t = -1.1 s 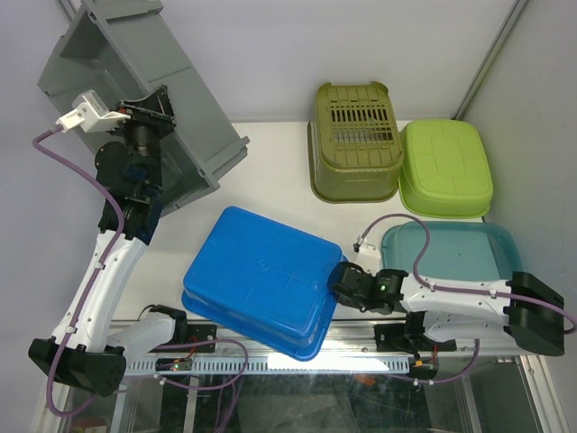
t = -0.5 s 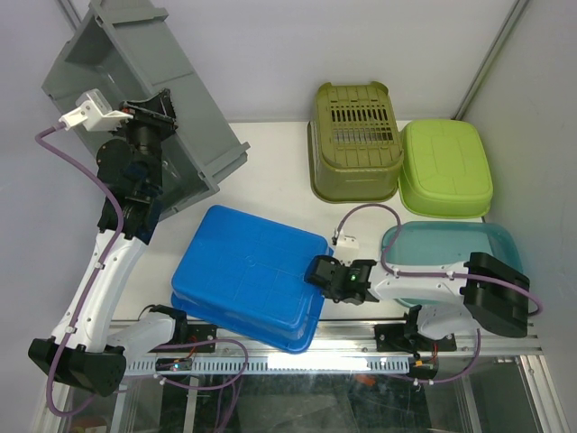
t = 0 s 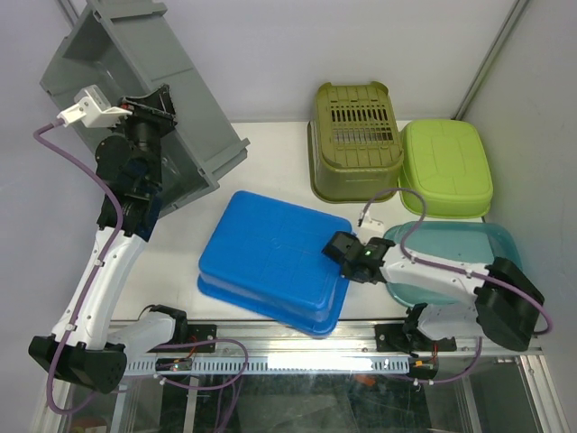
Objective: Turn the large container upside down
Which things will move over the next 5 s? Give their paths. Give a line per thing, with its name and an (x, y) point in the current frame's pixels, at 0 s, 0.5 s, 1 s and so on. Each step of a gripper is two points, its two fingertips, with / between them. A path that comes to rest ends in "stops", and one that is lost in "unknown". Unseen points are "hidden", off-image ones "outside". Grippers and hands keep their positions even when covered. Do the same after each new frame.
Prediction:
large grey bin: (142, 107) (146, 106) (138, 106) (121, 99) (143, 102) (184, 108) (225, 116) (222, 113) (195, 142) (194, 160) (190, 163)
blue plastic tub: (274, 262) (297, 245) (298, 244) (294, 253) (293, 266) (295, 276) (297, 284) stops
robot's left gripper: (160, 86)/(163, 84) (164, 83)/(167, 81) (159, 83)/(163, 80) (144, 81)/(148, 78) (157, 80)/(161, 78) (191, 83)/(194, 81) (217, 104)/(218, 102) (208, 110)/(207, 109) (173, 142)/(171, 141) (173, 167)/(171, 166) (174, 174)/(172, 172)
robot's right gripper: (354, 271)/(354, 271) (364, 243)/(383, 247) (283, 177)/(308, 178) (253, 178)/(273, 177) (249, 224)/(265, 219) (295, 196)/(318, 188) (323, 210)/(349, 204) (323, 218)/(349, 213) (318, 221)/(343, 217) (287, 194)/(312, 201) (267, 197)/(271, 198)

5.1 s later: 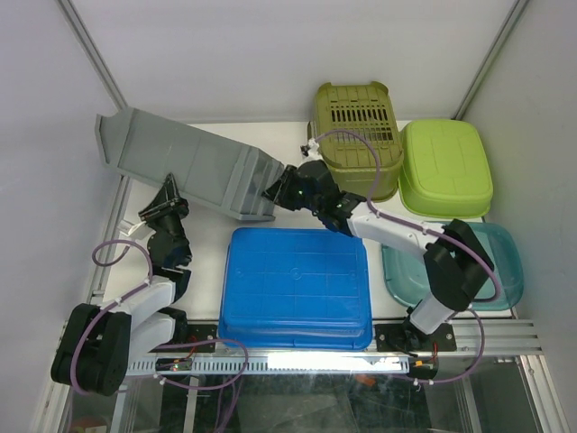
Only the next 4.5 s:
large grey bin: (189, 164) (171, 162) (178, 166) (187, 168) (196, 171) stops
robot's left gripper: (173, 176)/(170, 175) (174, 182)/(172, 180) (201, 200)/(190, 179) (212, 189)/(207, 162) (222, 204)/(224, 173) (210, 184)/(226, 159) (161, 172)/(193, 161) (160, 181)/(193, 172) (161, 187)/(194, 177) (160, 186)/(193, 176)
robot's right gripper: (262, 194)/(266, 195) (257, 178)/(261, 180) (258, 176)/(265, 178) (272, 156)/(291, 162) (287, 159)/(309, 165) (317, 166)/(348, 168) (401, 196)/(437, 210) (408, 195)/(444, 211) stops

